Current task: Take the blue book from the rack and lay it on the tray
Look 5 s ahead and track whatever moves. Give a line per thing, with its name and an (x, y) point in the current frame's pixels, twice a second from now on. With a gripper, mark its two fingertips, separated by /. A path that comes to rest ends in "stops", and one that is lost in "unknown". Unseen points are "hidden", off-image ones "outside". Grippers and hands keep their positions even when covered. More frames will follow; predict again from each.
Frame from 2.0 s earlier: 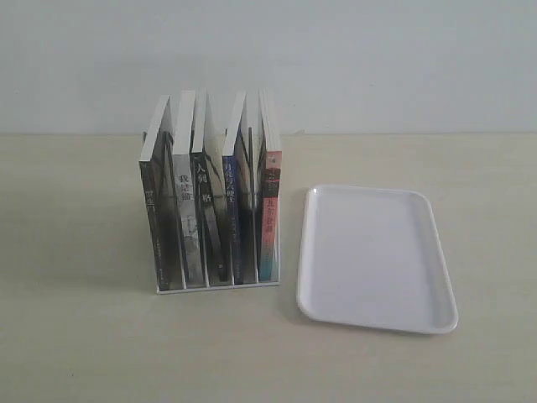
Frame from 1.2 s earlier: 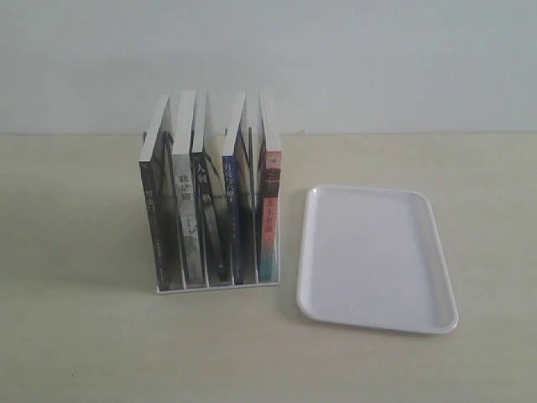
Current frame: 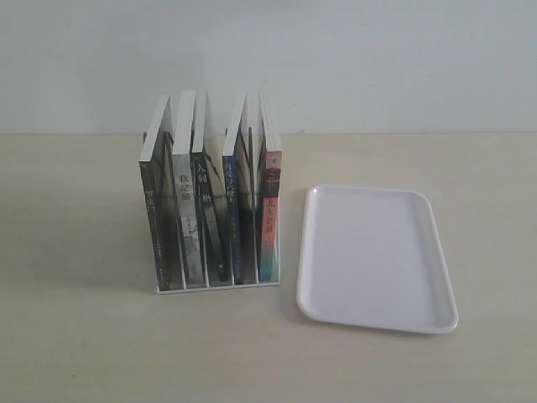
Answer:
red and teal book: (268, 186) (268, 186) (268, 186) (268, 186) (269, 186) (270, 186) (271, 165) (273, 130) (271, 138) (267, 162) (266, 175)
robot's right gripper: outside (457, 71)/(457, 72) (317, 95)/(317, 95) (267, 110)/(306, 106) (256, 156)/(290, 152) (262, 164)/(278, 163) (264, 93)/(282, 92) (268, 76)/(287, 75) (263, 80)/(281, 79) (257, 133)/(273, 131) (250, 143)/(269, 139)

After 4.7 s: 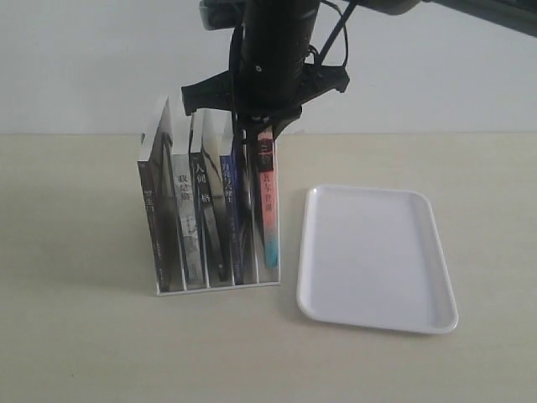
red and teal book: (265, 172) (266, 177) (267, 182) stops
dark brown book: (159, 193) (158, 194) (157, 194) (156, 195) (156, 195) (155, 196) (158, 195) (159, 194) (165, 185) (162, 153) (168, 159)
robot's right gripper: (253, 139)/(269, 136) (237, 149)/(285, 138) (202, 63)/(264, 66) (95, 126)/(168, 127) (87, 169)/(154, 169) (85, 179)/(151, 180) (115, 162)/(160, 162) (112, 164)/(159, 165) (151, 169)/(163, 168) (146, 104)/(159, 104) (159, 110)/(171, 109)

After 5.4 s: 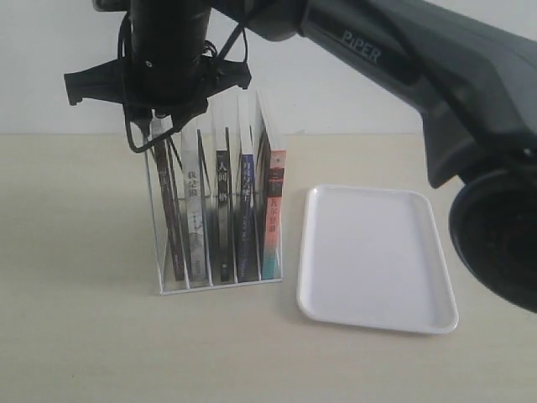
blue book: (246, 186) (246, 186) (246, 186) (246, 186) (246, 186) (246, 186) (246, 186) (246, 186) (247, 186) (248, 186) (249, 167)
robot's right gripper: (150, 130)/(179, 126) (153, 5)/(201, 2) (226, 64)/(270, 53) (227, 102)/(268, 95) (221, 97)/(261, 97) (222, 113)/(260, 111) (222, 108)/(255, 107) (226, 115)/(253, 114) (230, 115)/(251, 114) (234, 143)/(255, 141) (241, 145)/(251, 144)

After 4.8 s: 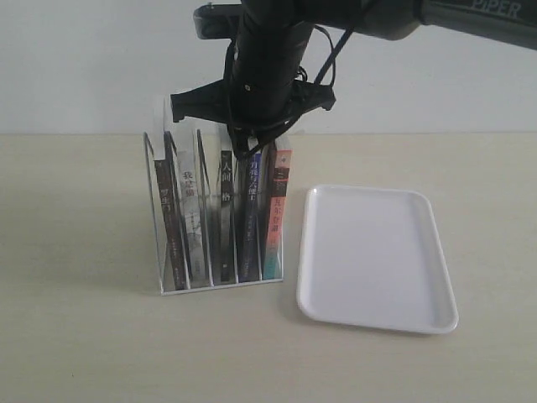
blue book: (248, 186) (251, 139) (253, 111) (288, 70) (405, 7) hidden (445, 134) (378, 170) (374, 188) (369, 217) (372, 212)
robot's right gripper: (240, 146)/(250, 145) (244, 76)/(255, 76) (250, 42)/(262, 42) (261, 4)/(274, 4) outside outside (480, 118)/(481, 104) (391, 173)/(393, 160) (389, 191)/(391, 180) (379, 229)/(380, 202) (399, 218)/(409, 167)

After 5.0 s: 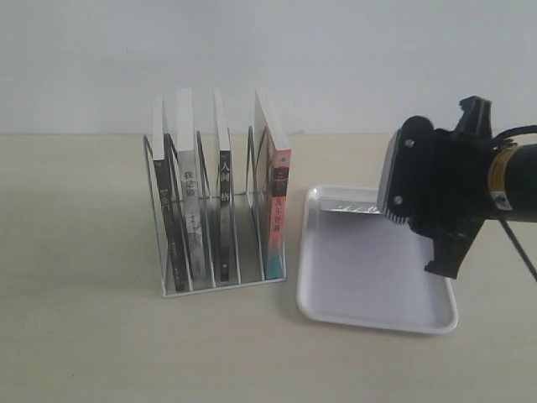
blue book: (372, 212) (369, 251) (368, 259) stops
robot's right gripper: (399, 218)/(409, 167) (473, 117)/(478, 111) outside outside outside outside outside outside outside stops

